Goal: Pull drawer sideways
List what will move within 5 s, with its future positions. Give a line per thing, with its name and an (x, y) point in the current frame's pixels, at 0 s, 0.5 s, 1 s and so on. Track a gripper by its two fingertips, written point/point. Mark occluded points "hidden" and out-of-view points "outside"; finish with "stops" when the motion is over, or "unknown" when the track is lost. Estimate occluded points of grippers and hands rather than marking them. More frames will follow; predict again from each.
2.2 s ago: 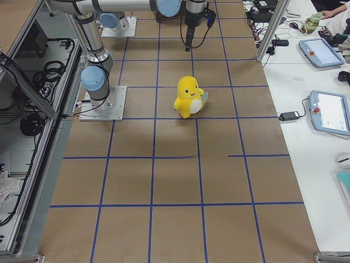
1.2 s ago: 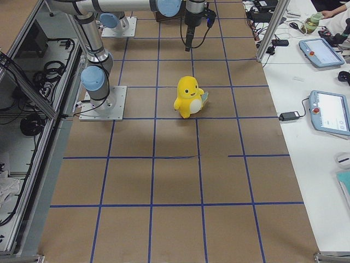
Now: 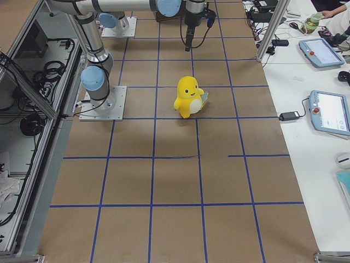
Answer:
robot's left gripper: outside/(181, 7) (181, 8)/(180, 19) (182, 5)/(179, 17) outside/(177, 11) outside/(176, 7) outside/(177, 2) stops

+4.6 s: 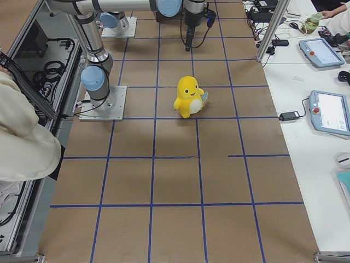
robot's left gripper: outside/(178, 2) outside/(178, 3) (181, 0)/(179, 4) (181, 1)/(179, 5) (181, 3)/(180, 6) (182, 3)/(180, 7) stops

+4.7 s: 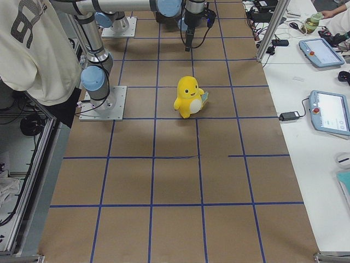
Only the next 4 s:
robot's left gripper: (183, 5)/(181, 9) (183, 5)/(181, 9) (184, 2)/(179, 14) (180, 2)/(177, 15) outside/(175, 6) outside outside stops

